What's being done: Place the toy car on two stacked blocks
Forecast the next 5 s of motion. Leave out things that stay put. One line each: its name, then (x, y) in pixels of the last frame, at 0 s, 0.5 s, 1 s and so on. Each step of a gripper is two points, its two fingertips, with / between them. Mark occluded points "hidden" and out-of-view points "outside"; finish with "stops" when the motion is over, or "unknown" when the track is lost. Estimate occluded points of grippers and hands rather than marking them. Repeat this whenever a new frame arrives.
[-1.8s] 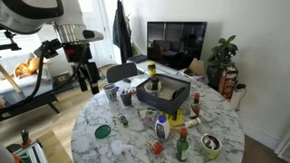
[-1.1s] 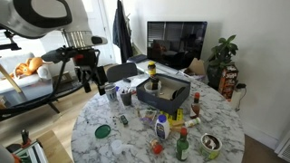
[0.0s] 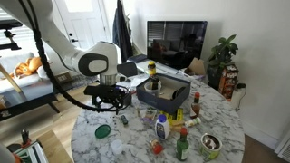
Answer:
green toy car: (124, 120) (124, 120) (124, 120) (124, 120) (124, 120) (124, 120) (123, 119) (129, 123) (133, 127) (134, 129) (134, 130)
gripper: (117, 114)/(100, 113) (122, 112)/(107, 111) (124, 114)/(109, 116) (126, 116)/(112, 118) (129, 117)/(115, 119) (126, 119)/(120, 120) (126, 118)/(121, 119) (133, 119)/(128, 120) (136, 127)/(131, 127) (140, 123)/(129, 124) (138, 107)/(124, 109)

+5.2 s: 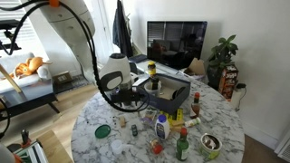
wooden block: (139, 113) (139, 113) (139, 113) (139, 113) (139, 113) (138, 113) (135, 114) (132, 116) (129, 117) (128, 114) (120, 115)
gripper: (136, 105)/(122, 107) (136, 106)/(122, 107) (140, 105)/(127, 107) (138, 108)/(125, 109) (134, 110)/(121, 109) (138, 111)/(126, 107) (136, 117)/(127, 110) (134, 118)/(128, 112) (132, 118)/(130, 115) (131, 114)/(128, 112) (124, 113)/(119, 112)

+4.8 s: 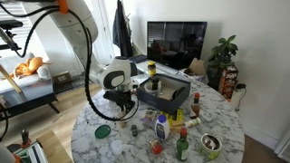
wooden block: (122, 113) (116, 117) (115, 116) (116, 116) (118, 117) (120, 118) (121, 119) stops
gripper: (127, 113)/(123, 112) (119, 116)/(114, 115) (118, 117)/(113, 118) (119, 117)/(114, 117) (120, 118)/(115, 119) (122, 119)/(117, 120) (123, 119)/(119, 120) (124, 119)/(119, 120) (125, 119)/(118, 121) (129, 116)/(116, 120) (140, 118)/(125, 121)

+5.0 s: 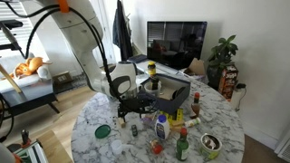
green toy car: (134, 130) (134, 130) (134, 130) (131, 127) (126, 121) (121, 117) stops
gripper: (140, 118)/(125, 121) (142, 124)/(127, 127) (139, 129)/(127, 131) (135, 130)/(130, 131) (132, 122)/(127, 123) (123, 117)/(118, 118) stops

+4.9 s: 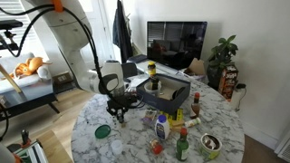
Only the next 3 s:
gripper: (123, 118)/(118, 119) (123, 118)/(118, 119) (127, 115)/(115, 119) (129, 110)/(115, 114) (128, 97)/(115, 98) (131, 92)/(118, 89) (126, 95)/(114, 91)

